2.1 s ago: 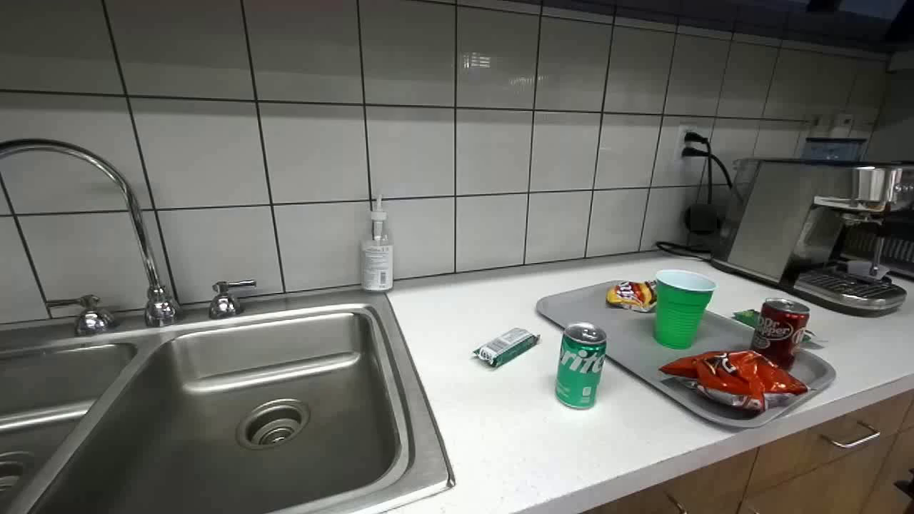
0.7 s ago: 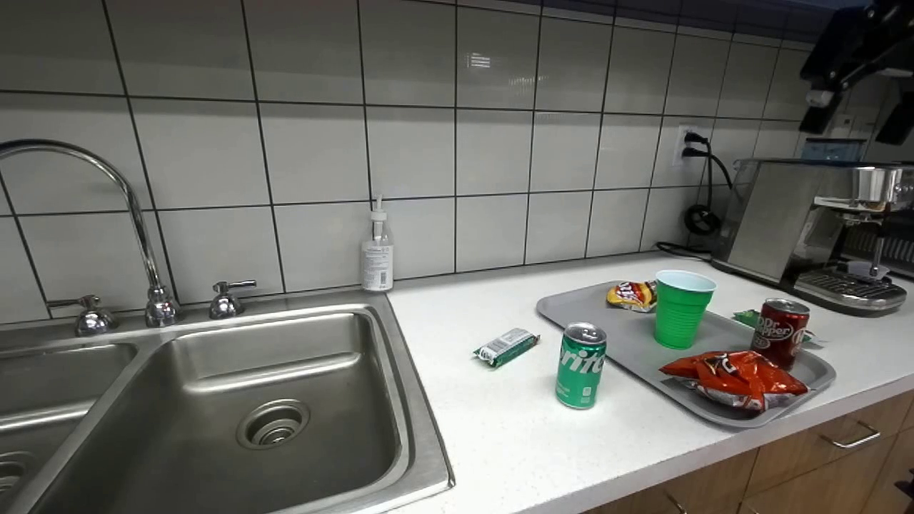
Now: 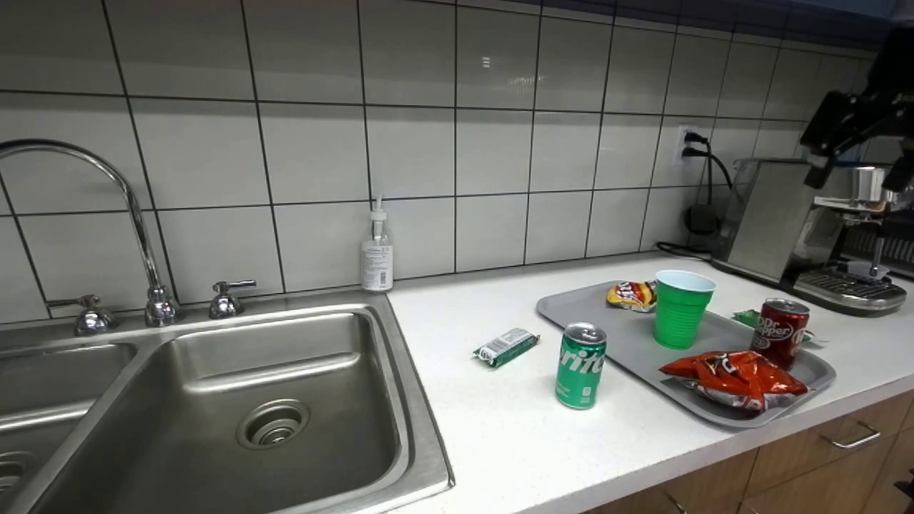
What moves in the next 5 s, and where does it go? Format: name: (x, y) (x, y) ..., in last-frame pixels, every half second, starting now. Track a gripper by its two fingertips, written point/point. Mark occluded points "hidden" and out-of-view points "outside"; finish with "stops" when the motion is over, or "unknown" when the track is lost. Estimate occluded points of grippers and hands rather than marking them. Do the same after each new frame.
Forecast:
gripper: (887, 189)/(817, 188) (886, 202)/(816, 202) (885, 217)/(816, 216) (877, 260)/(809, 259) (865, 280)/(799, 281) (857, 295)/(792, 297) (848, 302)/(785, 305) (833, 302)/(772, 305) (820, 310)/(761, 314) (806, 320)/(763, 323) (803, 319)/(764, 322)

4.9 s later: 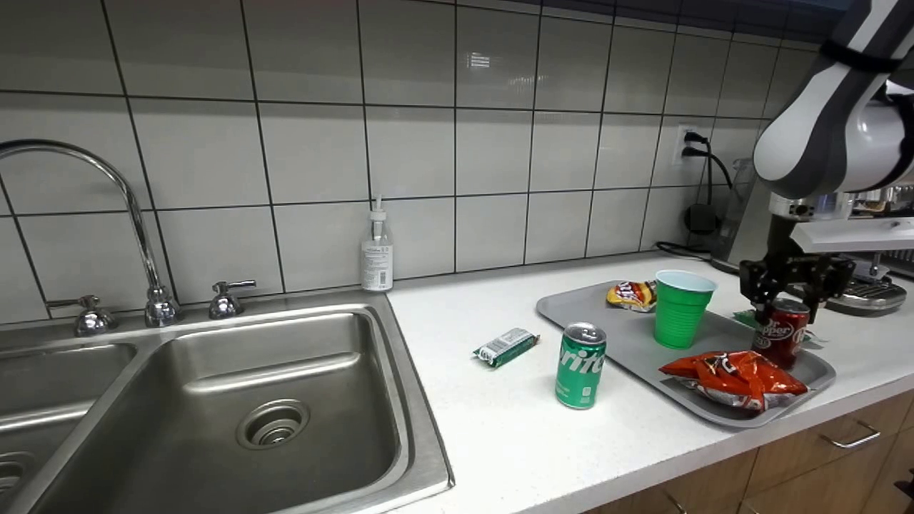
dark red Dr Pepper can: (780, 334) (775, 313) (797, 278) (839, 266) (853, 280) (867, 293) (871, 303) (870, 312) (868, 318) stops
gripper: (803, 320)/(764, 323) (798, 299)/(759, 301) (821, 264)/(781, 266) (867, 253)/(823, 254) (892, 262)/(845, 261) (900, 284)/(851, 281) (908, 294)/(858, 290) (904, 303)/(854, 299) (899, 311)/(849, 306) (908, 299)/(836, 292) (893, 265)/(823, 261)

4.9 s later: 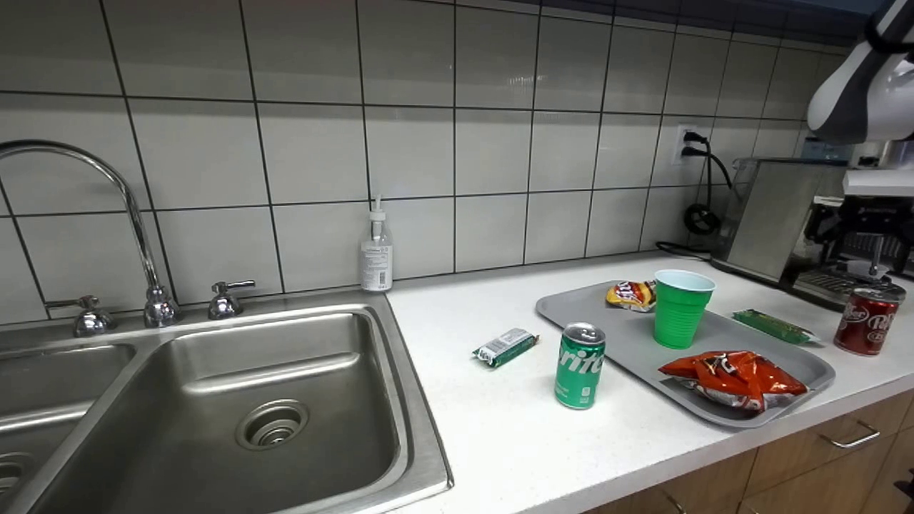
gripper: (896, 269)/(826, 264) (864, 256)/(799, 254) (835, 266)/(772, 264) (824, 278)/(762, 276) (825, 280)/(763, 278) (825, 295)/(758, 292) (814, 326)/(742, 323) (804, 344)/(728, 340) (797, 348)/(718, 341) (792, 356)/(712, 346) (779, 364)/(722, 355)

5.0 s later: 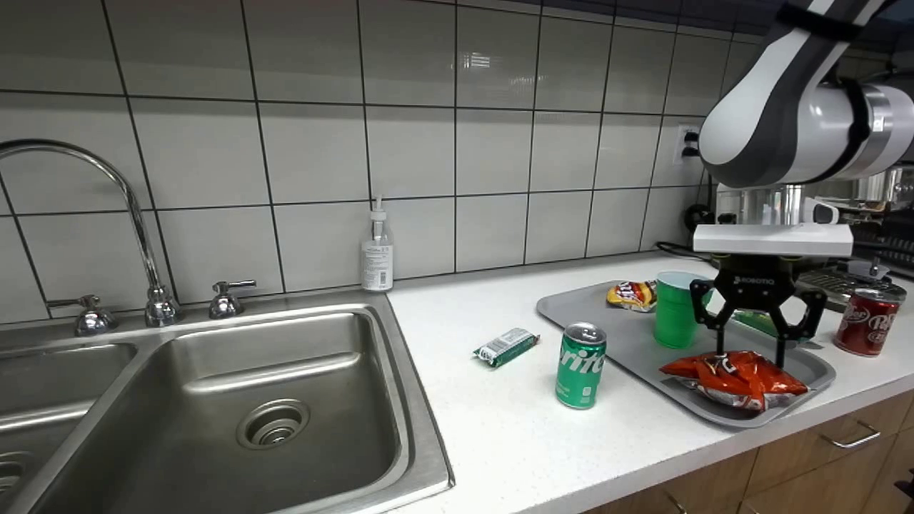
red Doritos chip bag: (734, 380) (737, 382) (729, 374) (716, 361) (695, 339) (669, 307) (639, 279) (608, 273) (580, 290) (557, 323) (530, 345)
gripper: (779, 364)/(722, 355) (751, 365)/(742, 364) (740, 363)/(739, 363) (723, 347)/(723, 347) (699, 318)/(698, 318) (673, 286)/(673, 286) (643, 254)/(642, 254) (610, 249)/(609, 249) (577, 264)/(577, 264) (554, 300)/(553, 300) (526, 321)/(526, 321)

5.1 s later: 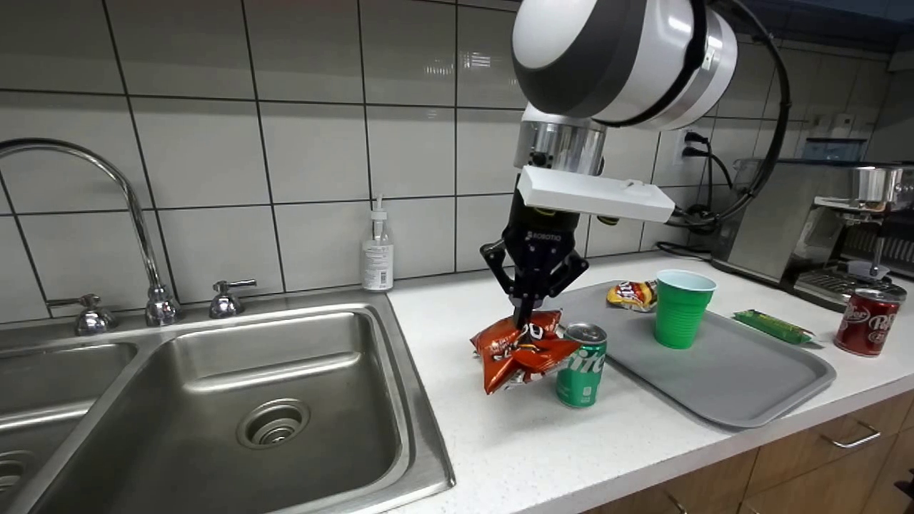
red Doritos chip bag: (523, 350) (513, 378) (503, 401) stops
gripper: (521, 323)/(520, 323) (512, 349)/(511, 349) (500, 368)/(495, 368) (514, 356)/(473, 355) (517, 304)/(458, 298) (538, 280)/(484, 272) (572, 261)/(521, 253) (579, 257)/(528, 250) (592, 251)/(542, 242) (610, 236)/(564, 226) (626, 236)/(582, 224)

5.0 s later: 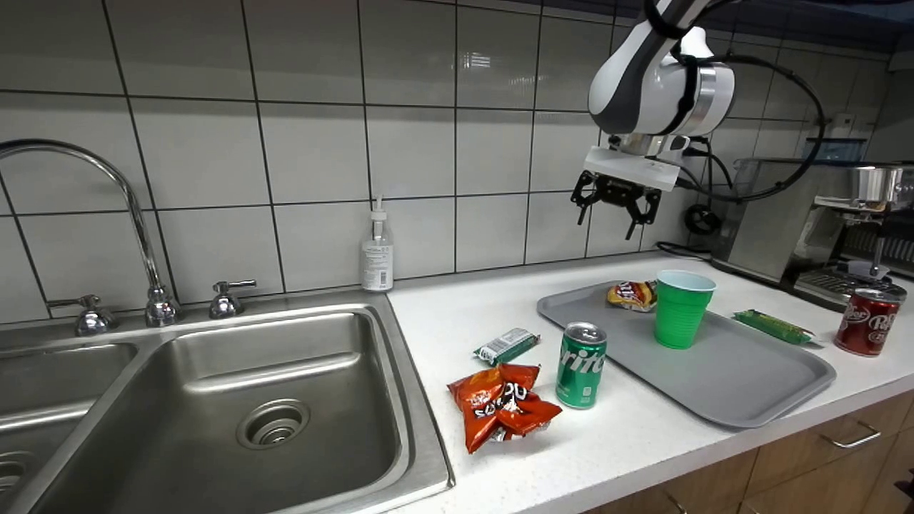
gripper: (626, 236)/(582, 224) (642, 244)/(600, 230) (650, 258)/(610, 241) (655, 266)/(619, 249) (655, 277)/(620, 259) (655, 282)/(622, 265) (659, 290)/(626, 273) (655, 287)/(625, 271) (643, 284)/(633, 279) (638, 282)/(638, 282) (635, 271)/(635, 271)

